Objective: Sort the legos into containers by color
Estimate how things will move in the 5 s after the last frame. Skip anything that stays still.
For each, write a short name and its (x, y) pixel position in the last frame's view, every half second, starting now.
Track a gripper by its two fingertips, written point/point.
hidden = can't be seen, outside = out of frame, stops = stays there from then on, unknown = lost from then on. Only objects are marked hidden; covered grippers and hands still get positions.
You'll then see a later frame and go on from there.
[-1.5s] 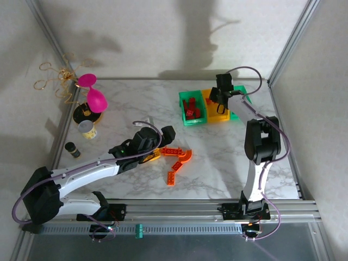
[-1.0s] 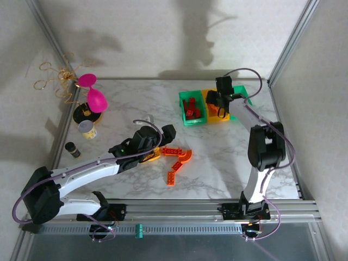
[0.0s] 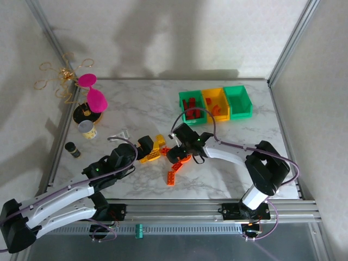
long orange lego brick: (172, 152) (172, 152) (172, 152) (182, 136) (196, 117) (205, 106) (210, 106) stops
left gripper: (150, 138)/(153, 144) (146, 138)/(150, 145) (143, 139)/(146, 146) (148, 137)/(151, 144) (155, 135)/(158, 141) (162, 131)/(165, 138) (170, 127)/(172, 134) (164, 128)/(166, 134) (158, 134)/(161, 140) (156, 137)/(159, 144) (157, 138)/(159, 144)
right gripper: (172, 162)/(167, 153) (170, 160)/(168, 152) (168, 159)/(169, 151) (178, 143)/(180, 136) (192, 123)/(194, 117) (202, 108)/(204, 102) (207, 101)/(208, 93) (200, 113)/(200, 104) (189, 136)/(191, 127) (178, 155)/(182, 147) (181, 158)/(186, 151)

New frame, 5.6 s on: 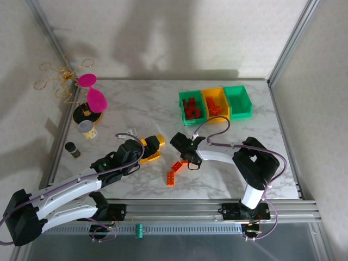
orange curved lego: (186, 158) (192, 150) hidden (219, 104) (219, 103) (220, 102) (220, 102) (220, 102) (220, 102) hidden hidden
left gripper: (157, 138)/(159, 144) (160, 135)/(162, 142) (171, 130)/(173, 136) (173, 127)/(175, 134) (162, 132)/(164, 138) (153, 136)/(156, 143) (150, 140)/(153, 146) (150, 140)/(153, 146) (151, 140)/(154, 146) (161, 134)/(163, 140) (167, 128)/(169, 135)
right gripper: (183, 158)/(188, 153) (193, 141)/(198, 137) (213, 107)/(217, 102) (205, 106)/(211, 100) (187, 128)/(189, 119) (173, 150)/(173, 139) (168, 166)/(171, 157) (172, 168)/(178, 163) (175, 166)/(181, 162) (197, 130)/(203, 126) (208, 106)/(213, 102)

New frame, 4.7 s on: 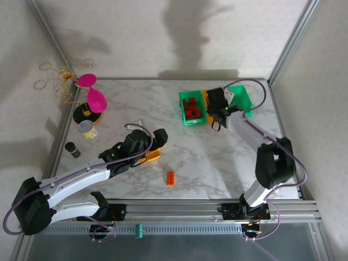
orange lego brick: (171, 178) (171, 178) (171, 178) (171, 178) (171, 178) (171, 180) (172, 181) hidden hidden (215, 110) (215, 110)
left gripper: (165, 131)/(167, 138) (169, 127)/(171, 133) (159, 132)/(162, 139) (151, 139)/(154, 145) (142, 146)/(146, 152) (141, 146)/(145, 152) (142, 145)/(146, 151) (149, 140)/(152, 147) (160, 132)/(163, 138) (162, 128)/(164, 135) (154, 131)/(157, 138)
right gripper: (208, 112)/(214, 108) (207, 102)/(213, 97) (184, 121)/(185, 111) (173, 153)/(173, 143) (162, 184)/(160, 174) (166, 185)/(172, 179) (170, 180)/(176, 175) (181, 151)/(186, 146) (208, 104)/(213, 101) (201, 105)/(206, 98) (181, 119)/(182, 110)

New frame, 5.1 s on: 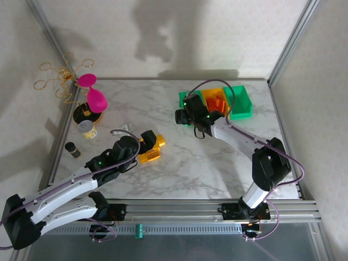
yellow square lego brick: (156, 145) (156, 145) hidden hidden hidden hidden hidden hidden hidden (234, 101) (234, 101)
left gripper: (153, 132)/(156, 139) (145, 137)/(148, 144) (141, 138)/(145, 145) (140, 138)/(144, 145) (140, 138)/(144, 145) (144, 138)/(148, 144) (163, 132)/(165, 138) (171, 128)/(173, 135) (163, 130)/(166, 137) (155, 132)/(158, 138) (145, 136)/(149, 143)
right gripper: (177, 122)/(177, 112) (157, 146)/(155, 136) (150, 149)/(147, 140) (151, 151)/(151, 142) (152, 150)/(152, 143) (157, 138)/(157, 130) (208, 109)/(209, 103) (223, 107)/(225, 100) (204, 116)/(205, 108) (184, 126)/(185, 115) (161, 144)/(160, 133)

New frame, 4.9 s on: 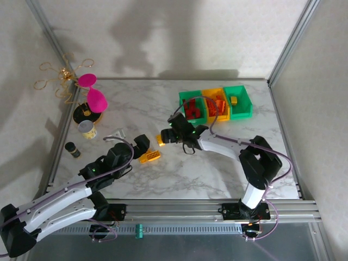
yellow rounded lego brick: (160, 140) hidden hidden hidden hidden hidden (239, 108) hidden (240, 108) stops
left gripper: (146, 136)/(150, 142) (141, 138)/(145, 144) (140, 138)/(144, 144) (148, 136)/(151, 142) (160, 133)/(162, 140) (175, 129)/(177, 135) (184, 126)/(185, 133) (173, 123)/(176, 131) (154, 129)/(157, 137) (143, 132)/(147, 140) (136, 134)/(141, 142)
right gripper: (163, 142)/(162, 132) (153, 149)/(152, 139) (157, 147)/(156, 138) (170, 135)/(170, 127) (200, 117)/(201, 110) (219, 108)/(221, 102) (230, 101)/(233, 94) (209, 104)/(212, 95) (173, 130)/(173, 120) (153, 140)/(152, 129) (141, 143)/(139, 134)

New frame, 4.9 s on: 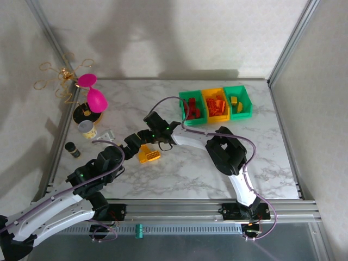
small yellow lego brick: (143, 142) hidden hidden hidden hidden (235, 109) hidden (235, 110) stops
left gripper: (136, 134)/(141, 142) (136, 135)/(141, 142) (138, 134)/(143, 142) (154, 130)/(157, 138) (170, 126)/(172, 135) (172, 125)/(175, 133) (165, 123)/(168, 132) (151, 130)/(154, 139) (139, 133)/(144, 141) (132, 133)/(138, 140) (133, 134)/(138, 141)
right gripper: (141, 143)/(139, 133) (142, 144)/(141, 136) (145, 142)/(144, 135) (184, 123)/(184, 116) (224, 107)/(226, 100) (230, 98)/(235, 90) (210, 100)/(214, 90) (169, 132)/(169, 121) (150, 145)/(148, 134) (140, 152)/(139, 142) (144, 152)/(142, 145)

